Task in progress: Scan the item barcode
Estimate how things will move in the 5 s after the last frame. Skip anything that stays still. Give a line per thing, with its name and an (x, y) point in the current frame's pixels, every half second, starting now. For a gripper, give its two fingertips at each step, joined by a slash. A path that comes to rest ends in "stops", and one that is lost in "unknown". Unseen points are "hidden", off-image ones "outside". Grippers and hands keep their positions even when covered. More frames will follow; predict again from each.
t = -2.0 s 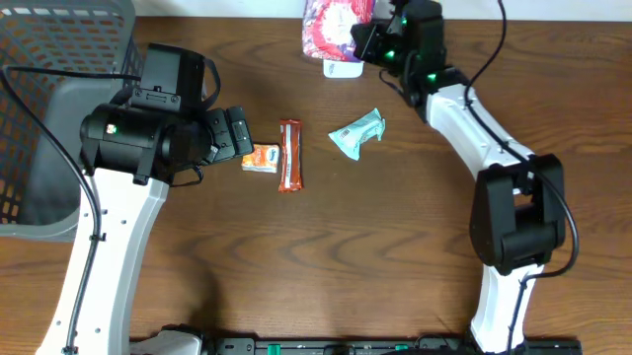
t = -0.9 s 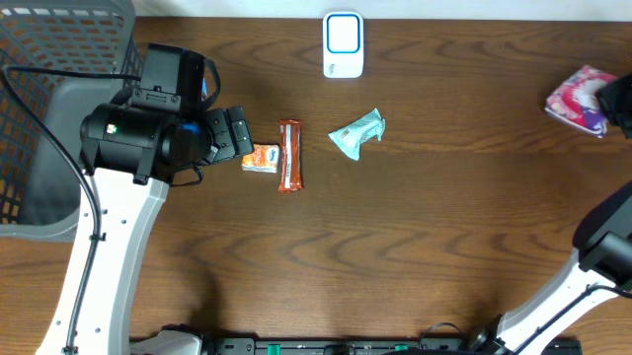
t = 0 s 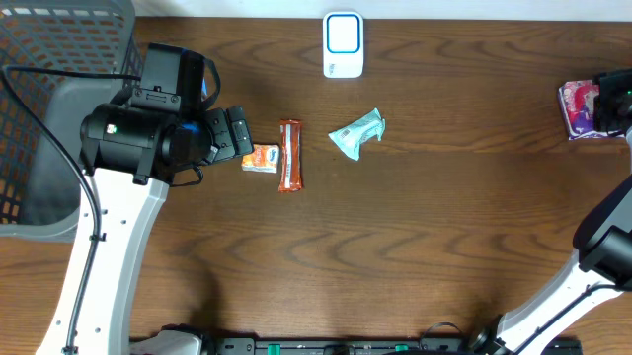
light teal snack packet: (357, 133) (357, 133) (357, 133) (357, 133) (357, 134) (362, 138) (393, 143) (403, 139) (397, 155) stops
robot's right gripper: (599, 72)/(600, 104) (518, 33)/(530, 58) (376, 91)/(403, 103) (362, 125)/(377, 133) (358, 127)/(372, 136) (362, 137)/(362, 137) (409, 139)/(409, 139) (386, 139)/(388, 139) (371, 165)/(384, 161) (377, 145)/(400, 138) (380, 161)/(400, 153)

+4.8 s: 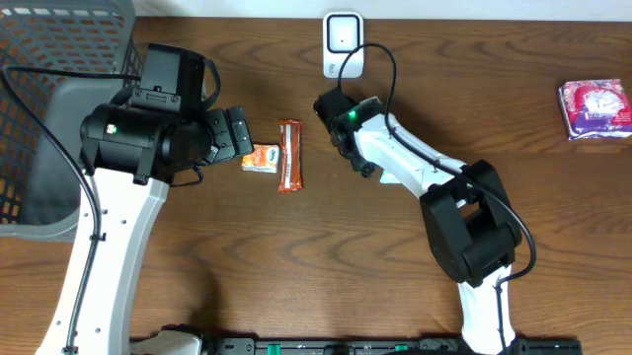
light teal snack packet: (397, 157) (397, 157) (396, 147) (392, 141) (399, 146) (416, 153) (415, 154) (392, 112) (369, 70) (339, 37) (365, 39)
robot's right gripper: (377, 155)/(399, 147) (388, 165)/(409, 157) (403, 161)/(410, 159) (382, 131)/(388, 132) (397, 147)/(414, 163) (413, 134)/(445, 148) (412, 158)/(431, 158) (406, 159)/(411, 158) (370, 78)/(374, 79) (329, 31)/(332, 32) (357, 42)/(360, 45)

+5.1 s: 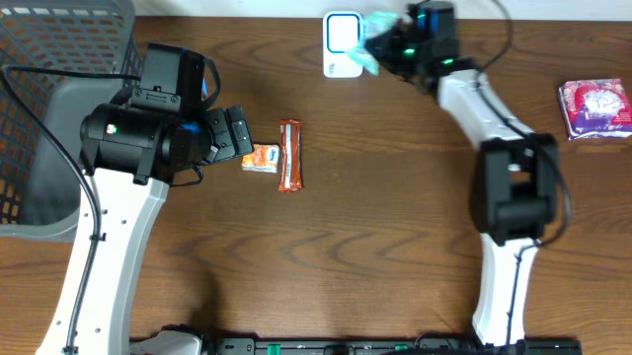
light teal snack packet: (373, 41) (512, 106) (592, 152) (597, 160) stops
red-orange candy bar: (290, 155) (290, 155) (290, 155) (290, 155) (290, 155) (290, 155) (290, 155) (290, 155) (302, 153) (371, 145) (402, 141)
robot's right gripper: (380, 47)/(383, 50) (572, 108)/(575, 112) (601, 151)/(603, 155) (596, 129)/(605, 159) (584, 102)/(592, 129) (454, 75)/(478, 92) (308, 134)/(329, 134) (288, 145)/(308, 146) (289, 153)/(289, 153) (374, 139)/(374, 139) (390, 135)/(397, 134)

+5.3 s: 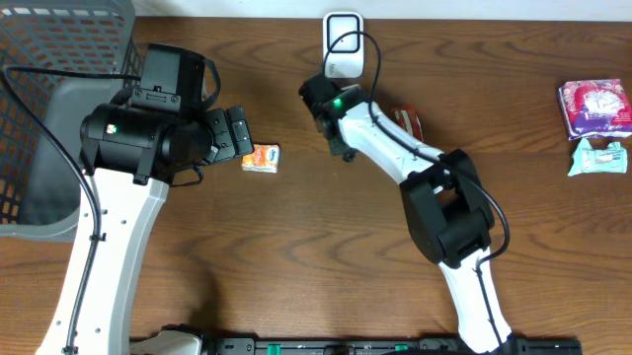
red-orange candy bar: (412, 140) (412, 140) (412, 140) (419, 142) (412, 138) (367, 133) (338, 141) (337, 141) (335, 141) stops
robot's right gripper: (356, 141)/(368, 137) (376, 131)/(400, 124) (393, 136)/(414, 126) (415, 135)/(428, 129) (414, 136)/(417, 136) (370, 121)/(371, 121) (393, 134)/(394, 135) (344, 125)/(366, 133) (333, 131)/(347, 136) (330, 131)/(349, 138) (327, 142)/(327, 142)

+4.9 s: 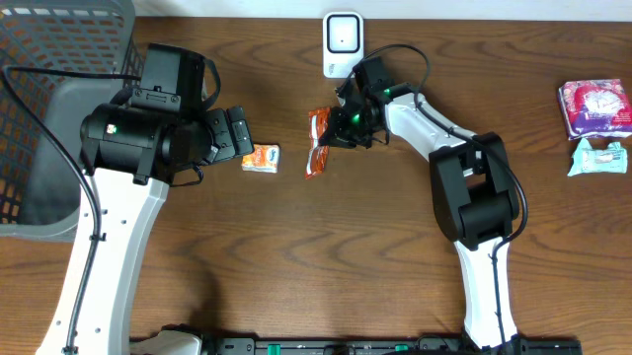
red-orange candy bar: (318, 142) (381, 141) (428, 143) (411, 149) (405, 150) (392, 127) (371, 88) (350, 49) (354, 63) (533, 101) (536, 106)
robot's right gripper: (324, 142)/(324, 142) (386, 126)/(386, 126) (432, 129)/(432, 129) (373, 142)/(393, 137) (389, 121)/(422, 118) (388, 145)/(408, 144) (385, 95)/(385, 95) (342, 4)/(342, 4) (351, 27)/(351, 27) (514, 48)/(514, 48) (531, 96)/(531, 96)

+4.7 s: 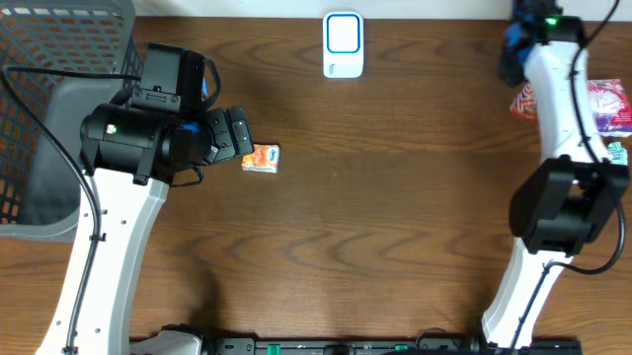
red-orange candy bar: (533, 101) (538, 110) (542, 119) (547, 128) stops
small orange and white pack: (261, 158) (261, 158) (261, 158) (261, 158) (261, 158) (262, 160) (265, 165) (278, 171) (307, 178) (330, 183) (331, 182)
robot's right gripper: (534, 72)/(534, 72) (550, 104)/(550, 104) (541, 121)/(559, 119) (521, 82)/(552, 80) (356, 70)/(374, 63) (252, 140)/(265, 128) (258, 161)/(268, 152) (291, 184)/(294, 182) (350, 173)/(370, 165) (319, 177)/(337, 168) (317, 195)/(335, 183)

